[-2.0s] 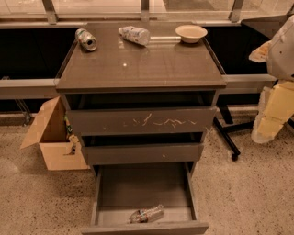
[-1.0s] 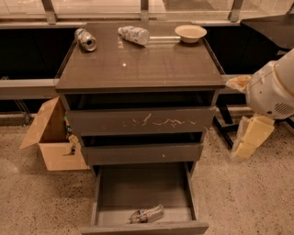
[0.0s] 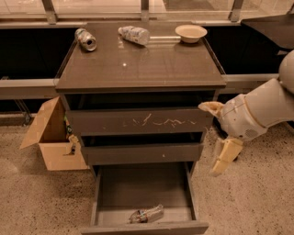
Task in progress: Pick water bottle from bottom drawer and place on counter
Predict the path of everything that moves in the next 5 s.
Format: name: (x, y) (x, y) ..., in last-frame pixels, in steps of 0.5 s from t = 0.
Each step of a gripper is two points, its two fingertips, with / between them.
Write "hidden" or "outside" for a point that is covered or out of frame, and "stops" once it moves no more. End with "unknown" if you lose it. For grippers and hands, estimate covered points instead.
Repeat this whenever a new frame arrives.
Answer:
robot gripper: (199, 106)/(213, 174) (179, 127)/(193, 187) (165, 140)/(180, 196) (156, 149)/(171, 201) (154, 152)/(169, 202) (151, 161)/(164, 206) (148, 170)/(160, 210) (145, 172)/(156, 212) (146, 173)/(157, 213) (150, 179)/(159, 217) (153, 184)/(160, 220)

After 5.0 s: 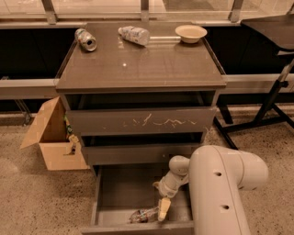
clear water bottle with red-edged label: (146, 215) (146, 215) (146, 215) (146, 215) (145, 213) (142, 210) (140, 207) (141, 205) (143, 199) (146, 196) (144, 195)
robot gripper: (153, 184)/(160, 220) (153, 184)/(160, 219) (153, 184)/(160, 218) (149, 185)/(157, 218) (148, 189)/(154, 217) (147, 194)/(152, 214) (146, 199)/(149, 212) (148, 197)/(150, 211) (150, 191)/(152, 206) (152, 188)/(155, 203) (150, 187)/(153, 201)

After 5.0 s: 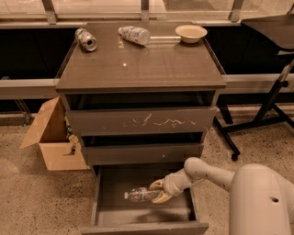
clear water bottle with red-edged label: (144, 195) (143, 193) (142, 192) (142, 189) (144, 181) (145, 171) (146, 164) (150, 143) (153, 110) (153, 105) (156, 90)
robot gripper: (150, 187)/(153, 201) (149, 185)/(153, 200) (149, 182)/(154, 198) (150, 179)/(155, 196) (152, 169)/(158, 188) (154, 159)/(160, 179) (155, 150)/(162, 172) (160, 129)/(165, 152) (162, 95)/(169, 119) (163, 91)/(169, 114) (166, 76)/(170, 99)

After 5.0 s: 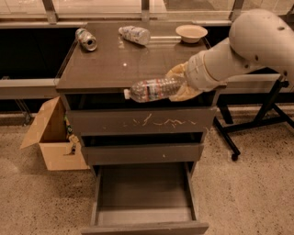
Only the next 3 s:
clear water bottle with red-edged label: (156, 90) (159, 63) (162, 50) (169, 52) (175, 54) (178, 56) (180, 62)
robot gripper: (166, 76)/(170, 99) (171, 51)/(172, 74) (175, 41)/(173, 63) (182, 45)/(178, 64) (186, 49)/(183, 67) (194, 46)/(187, 72) (206, 34)/(191, 80)

